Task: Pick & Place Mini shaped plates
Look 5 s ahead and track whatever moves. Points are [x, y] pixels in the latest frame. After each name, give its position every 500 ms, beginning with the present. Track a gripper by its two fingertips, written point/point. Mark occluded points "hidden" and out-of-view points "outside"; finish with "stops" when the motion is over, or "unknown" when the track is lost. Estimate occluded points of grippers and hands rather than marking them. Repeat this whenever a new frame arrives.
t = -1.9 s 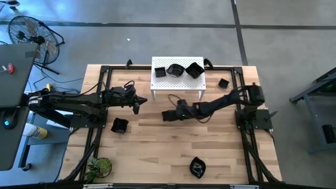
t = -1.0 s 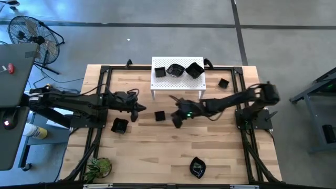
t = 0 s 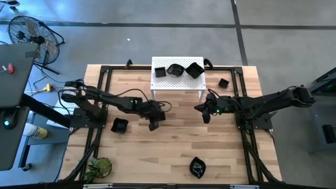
robot's left gripper: [160, 117]/[161, 120] [160, 118]/[161, 121] [160, 118]/[160, 121] [160, 118]/[161, 121] [164, 118]/[164, 119] [161, 119]/[161, 120] [160, 117]/[161, 121] [161, 117]/[163, 122] [162, 118]/[162, 119] [162, 118]/[162, 118] [161, 106]/[161, 106]

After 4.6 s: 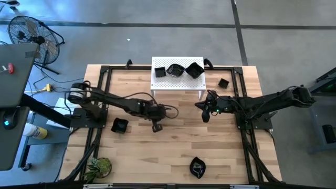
small black square dish: [160, 114] hidden hidden hidden hidden hidden hidden [160, 71] stops
robot's left gripper: [162, 117]/[162, 117] [162, 102]/[162, 102] [158, 68]/[158, 68] [162, 68]/[162, 68] [161, 72]/[161, 72] [161, 74]/[161, 74] [160, 69]/[162, 73] [161, 73]/[161, 73] [153, 88]/[153, 88] [141, 102]/[141, 102] [131, 116]/[131, 119]
robot's right gripper: [194, 105]/[195, 105] [194, 105]/[195, 105] [194, 104]/[194, 104] [195, 103]/[195, 103] [195, 101]/[195, 101] [195, 101]/[195, 101] [195, 101]/[195, 101] [195, 103]/[195, 102] [195, 114]/[195, 114] [199, 131]/[199, 131] [196, 133]/[196, 133]

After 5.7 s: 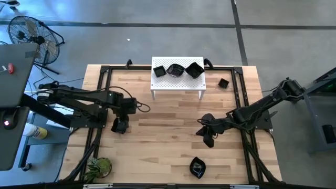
black wavy square bowl: [120, 125] [121, 127] [135, 128] [163, 125] [179, 123] [185, 122] [186, 122] [186, 122] [185, 122] [183, 122] [184, 108]
robot's left gripper: [128, 118]/[128, 121] [126, 119]/[126, 122] [131, 121]/[131, 121] [162, 115]/[162, 115] [177, 117]/[177, 117] [180, 114]/[182, 115] [174, 109]/[174, 109] [158, 106]/[158, 106] [154, 104]/[154, 104] stops
robot's right gripper: [196, 134]/[196, 134] [196, 134]/[196, 134] [196, 136]/[196, 136] [208, 125]/[208, 125] [212, 123]/[212, 123] [212, 120]/[212, 120] [202, 118]/[203, 117] [189, 117]/[190, 113] [186, 118]/[186, 114] [185, 117]/[185, 117] [186, 112]/[186, 112]

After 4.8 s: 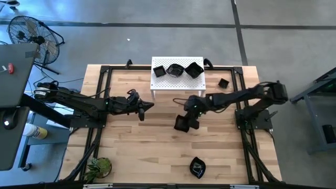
black wavy square bowl: [182, 124] [187, 83] [192, 72] [194, 70] stops
black leaf-shaped dish: [197, 167] [197, 167] [197, 167] [197, 167] [197, 167] [197, 167] [197, 167] [197, 167] [197, 167] [194, 167] [181, 149]
robot's left gripper: [154, 104]/[154, 104] [154, 103]/[154, 103] [154, 104]/[154, 104] [154, 104]/[154, 104] [154, 104]/[154, 104] [154, 105]/[154, 105] [154, 110]/[154, 110] stops
robot's right gripper: [185, 117]/[185, 117] [194, 80]/[194, 80] [199, 64]/[200, 64] [199, 65]/[200, 64] [199, 71]/[199, 71] [182, 102]/[182, 102] [198, 144]/[198, 143] [202, 163]/[204, 159] [199, 160]/[200, 158] [197, 159]/[197, 159] [188, 145]/[188, 145]

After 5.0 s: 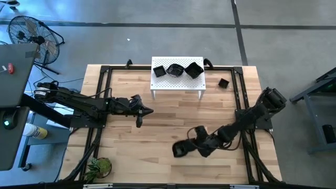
black leaf-shaped dish: [181, 149] [179, 138] [177, 126] [176, 124] [176, 124] [176, 110] [176, 92] [175, 73] stops
robot's right gripper: [188, 145]/[188, 145] [184, 123]/[184, 123] [182, 124]/[185, 121] [180, 117]/[182, 113] [179, 121]/[180, 118] [179, 120]/[179, 119] [182, 112]/[182, 112] [182, 68]/[182, 68] [180, 65]/[180, 65] [181, 63]/[182, 61] [202, 66]/[202, 66]

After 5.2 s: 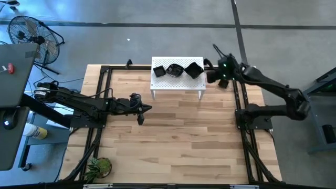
small black square dish: [224, 83] [224, 83] [224, 83] [224, 83] [224, 80] [224, 73] [208, 53] [169, 61] [160, 68] [159, 70] [159, 71]
robot's left gripper: [152, 107]/[152, 107] [152, 106]/[152, 106] [152, 106]/[152, 106] [152, 106]/[152, 106] [151, 104]/[151, 104] [152, 103]/[152, 103] [150, 96]/[150, 96] stops
robot's right gripper: [211, 73]/[211, 73] [218, 81]/[219, 81] [225, 83]/[229, 84] [226, 88]/[228, 89] [226, 86]/[227, 86] [226, 76]/[226, 76] [213, 57]/[213, 57] [175, 63]/[175, 63] [164, 70]/[164, 70] stops

